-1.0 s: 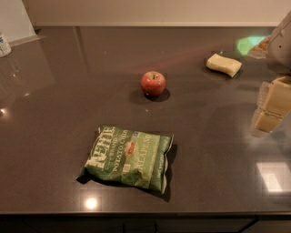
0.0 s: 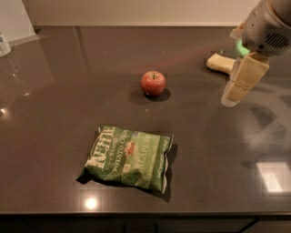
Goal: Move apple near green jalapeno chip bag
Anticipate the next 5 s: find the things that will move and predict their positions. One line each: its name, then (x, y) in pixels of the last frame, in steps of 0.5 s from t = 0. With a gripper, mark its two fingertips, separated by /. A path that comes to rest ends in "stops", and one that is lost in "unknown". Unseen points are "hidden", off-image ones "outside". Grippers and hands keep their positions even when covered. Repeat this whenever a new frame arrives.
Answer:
red apple: (153, 84) (153, 84) (153, 84) (153, 84) (153, 84) (153, 84) (153, 84) (153, 82) (155, 81) (158, 86) (162, 92)
robot gripper: (227, 104)/(231, 35) (211, 97)/(218, 35) (194, 90)/(204, 35) (175, 94)/(184, 46) (165, 98)/(173, 53) (158, 99)/(166, 58) (153, 98)/(160, 63) (152, 92)/(152, 74) (154, 91)/(154, 72) (159, 97)/(156, 77) (165, 104)/(158, 81)

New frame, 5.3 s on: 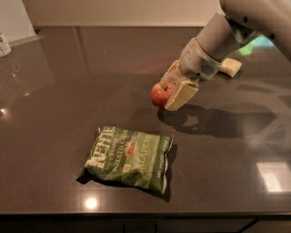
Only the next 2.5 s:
red apple: (164, 96) (162, 103) (161, 110) (161, 112) (162, 114) (163, 116)
robot gripper: (169, 108)/(160, 85) (169, 116)/(157, 91) (169, 123)/(155, 97) (169, 124)/(155, 98) (176, 131)/(154, 92) (182, 137)/(154, 85)

